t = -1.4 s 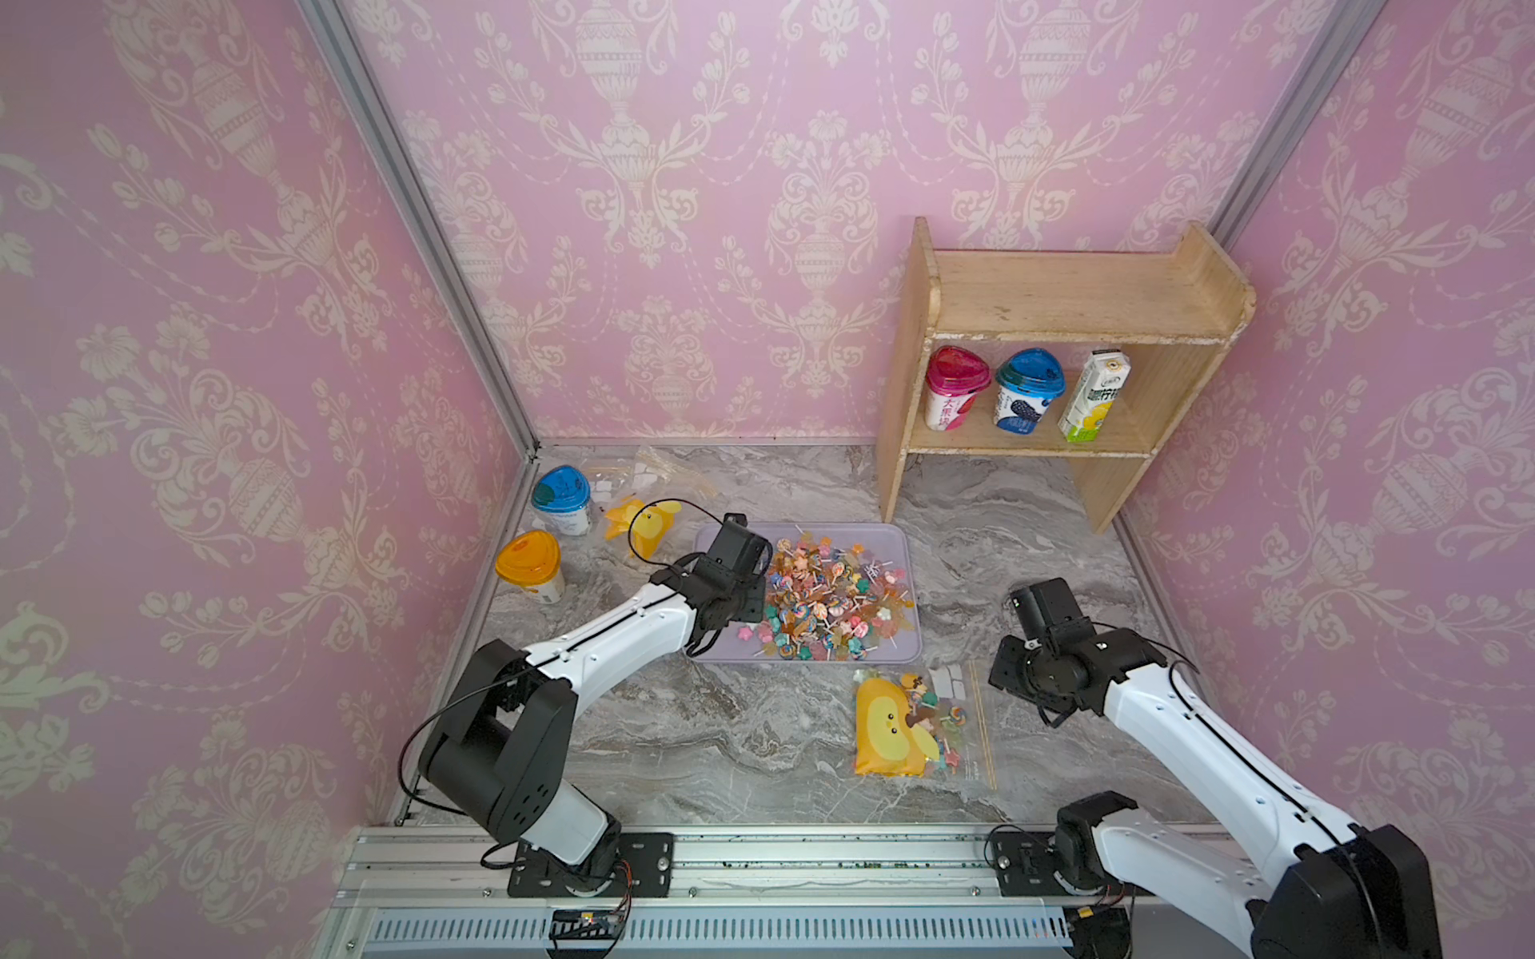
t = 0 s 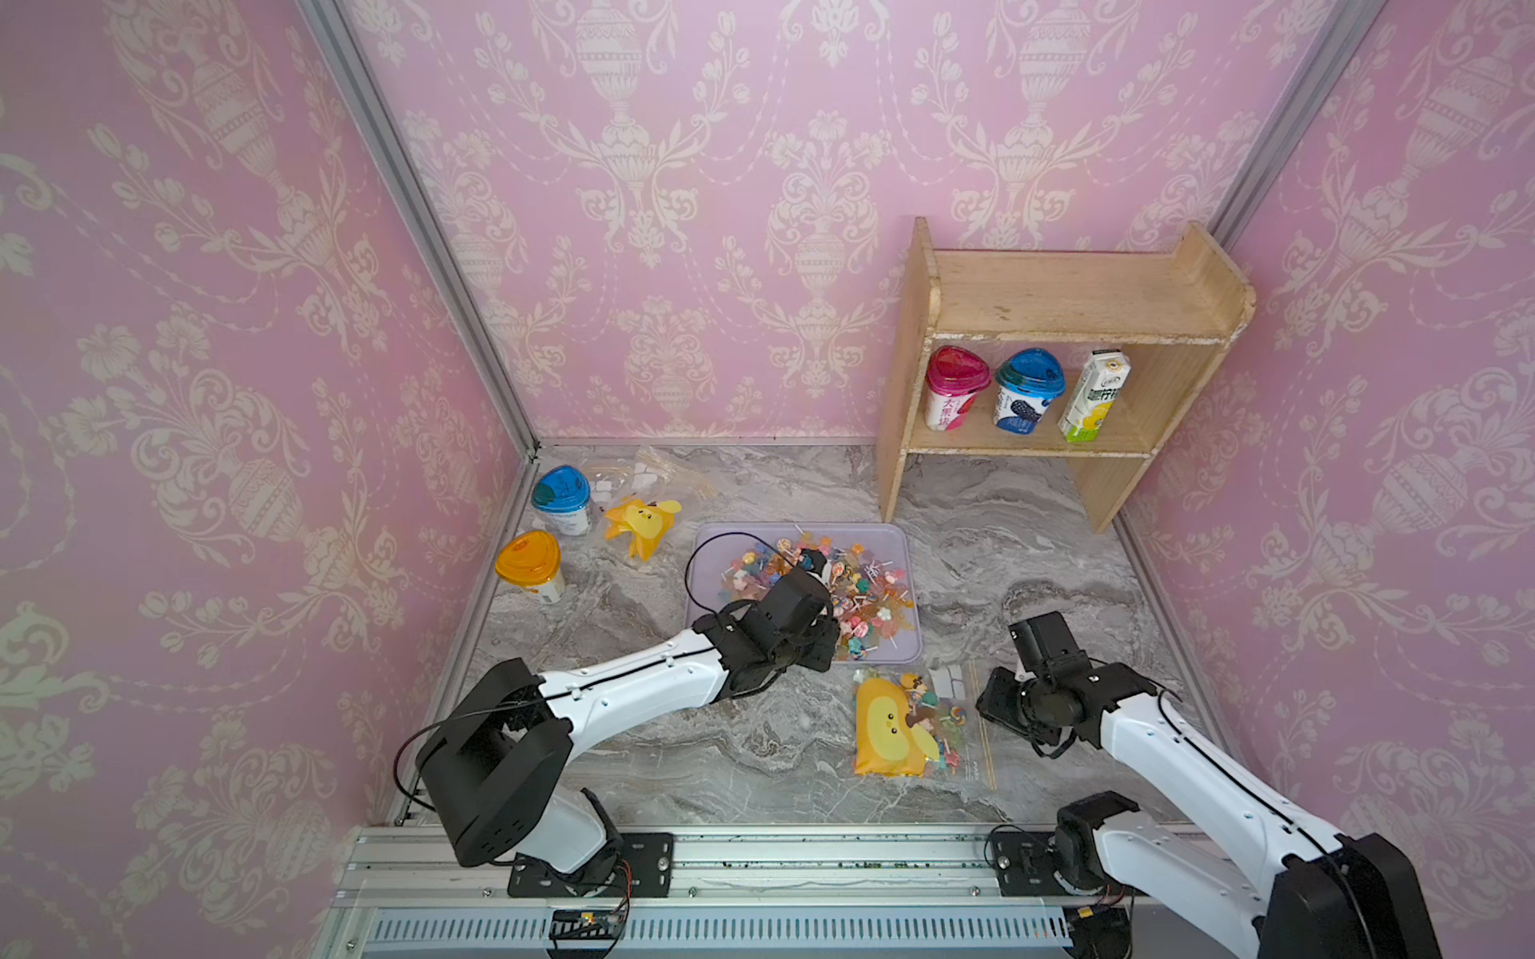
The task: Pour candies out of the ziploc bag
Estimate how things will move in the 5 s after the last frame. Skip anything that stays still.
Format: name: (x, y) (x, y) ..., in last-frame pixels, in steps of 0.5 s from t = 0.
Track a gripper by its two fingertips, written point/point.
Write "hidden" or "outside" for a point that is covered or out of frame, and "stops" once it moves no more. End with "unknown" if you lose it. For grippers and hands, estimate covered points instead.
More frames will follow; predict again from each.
robot's left gripper: (812, 626)/(838, 633) (858, 650)/(894, 666) (846, 691)/(888, 710) (871, 709)/(887, 715) (841, 707)/(873, 718) (871, 684)/(897, 696) (903, 701)/(925, 713) (917, 702)/(938, 714) (932, 703)/(952, 713) (949, 695)/(968, 703) (949, 694)/(968, 702)
robot's right gripper: (978, 704)/(1004, 717) (972, 706)/(999, 719) (970, 706)/(981, 711) (975, 709)/(977, 711) (944, 705)/(945, 706) (937, 703)/(947, 706) (965, 702)/(977, 707) (1004, 700)/(1014, 706) (966, 717)/(977, 723) stops

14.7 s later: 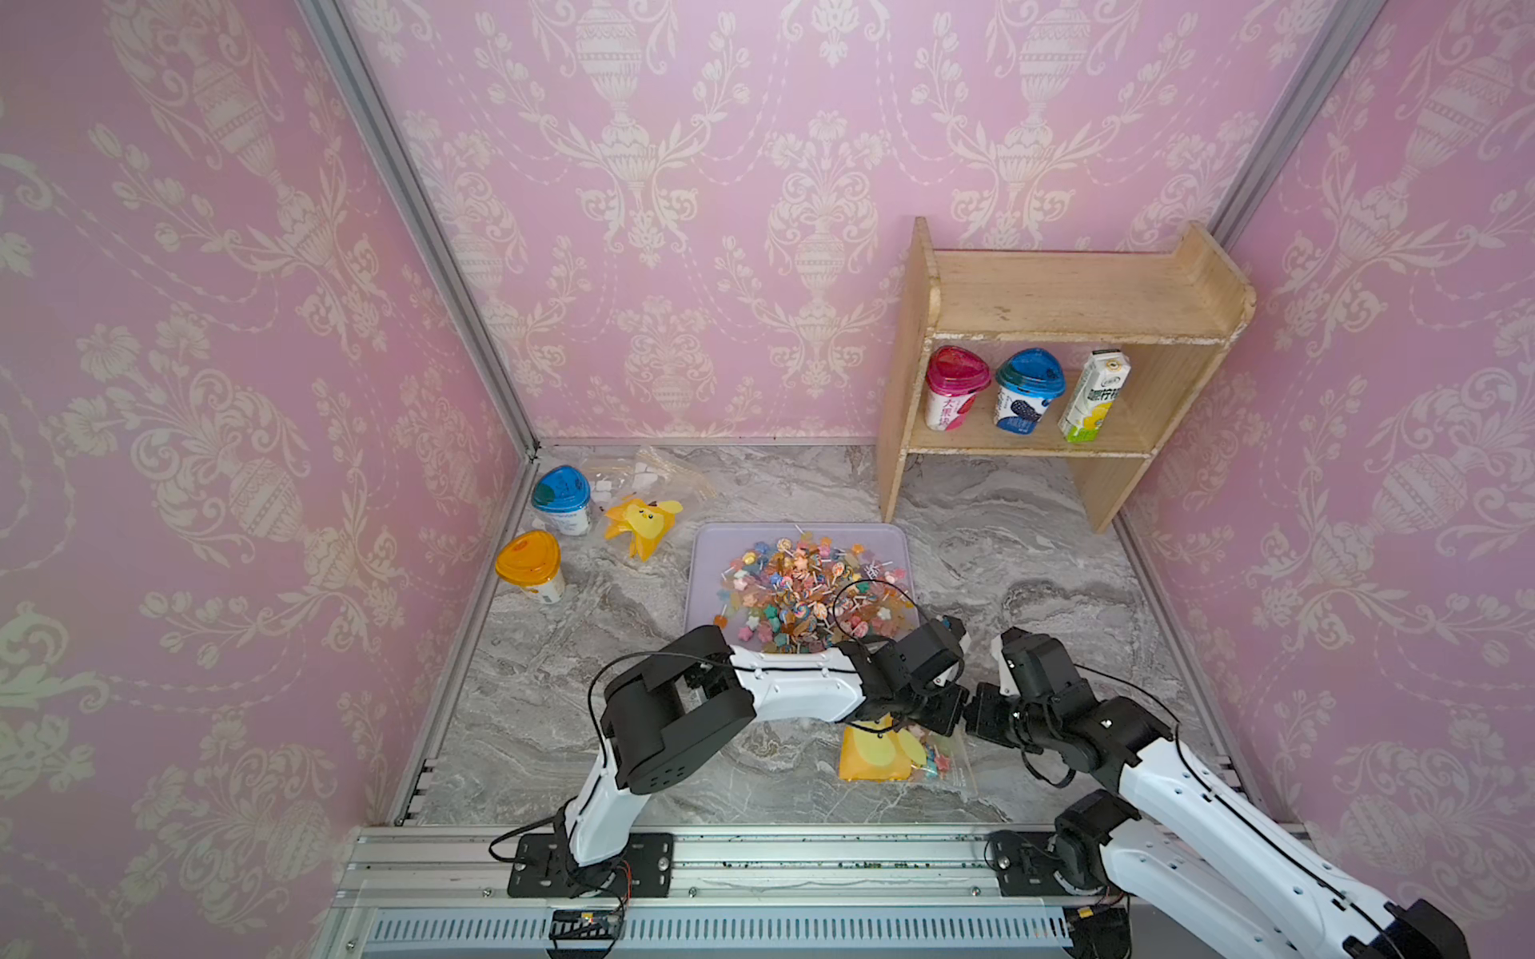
robot's right gripper: (964, 712)/(965, 713) (959, 712)/(967, 715) (958, 714)/(963, 716) (952, 713)/(961, 716) (957, 715)/(963, 717) (962, 714)/(967, 715) (963, 713)/(970, 715) (986, 695)/(1000, 700) (982, 709)/(996, 715) (968, 713)/(982, 719) (967, 718)/(977, 722)

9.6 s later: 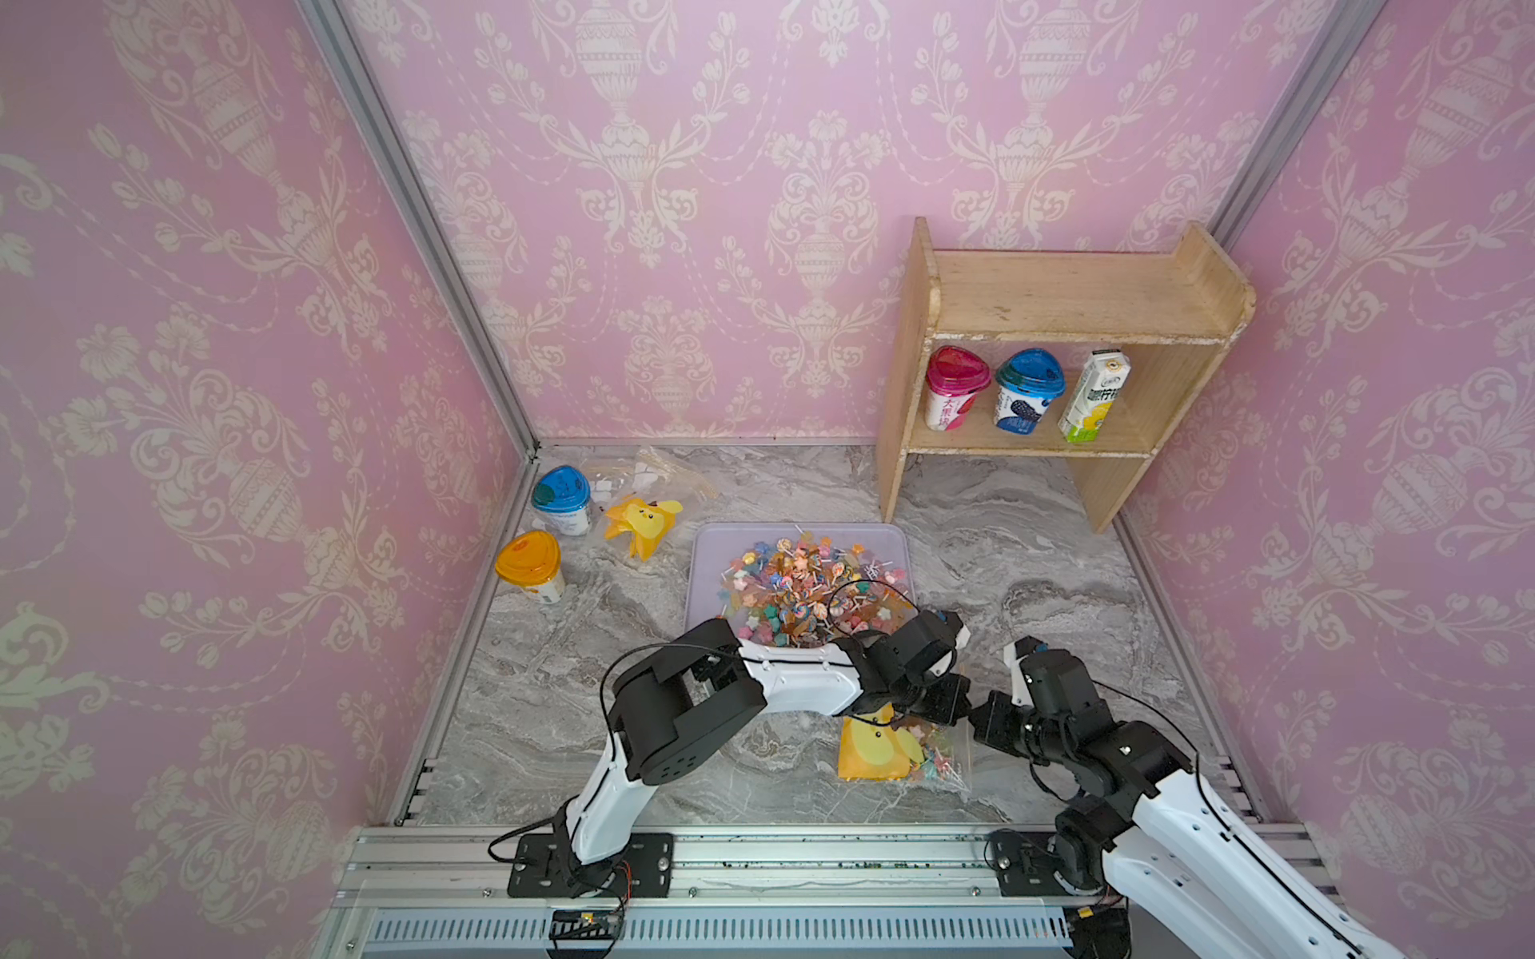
ziploc bag of candies with yellow print: (907, 729) (906, 725) (903, 718) (900, 709) (901, 703) (902, 699) (908, 698) (936, 708) stops
robot's left gripper: (968, 710)/(969, 710) (958, 705)/(959, 705) (934, 685)/(935, 685) (915, 660)/(916, 661) (895, 655)/(896, 655) (878, 647)/(879, 648) (881, 638)/(883, 640) (900, 618)/(923, 637) (880, 628)/(907, 645) (851, 683)/(883, 696) (866, 693)/(897, 702)
robot's right gripper: (971, 716)/(971, 716) (976, 710)/(977, 710) (977, 694)/(978, 695) (971, 675)/(972, 675) (964, 669)/(965, 669) (968, 668)/(969, 668) (963, 667)/(964, 667) (982, 665)/(986, 666) (994, 665)/(1031, 673) (980, 669)/(1012, 676) (980, 669)/(1011, 677)

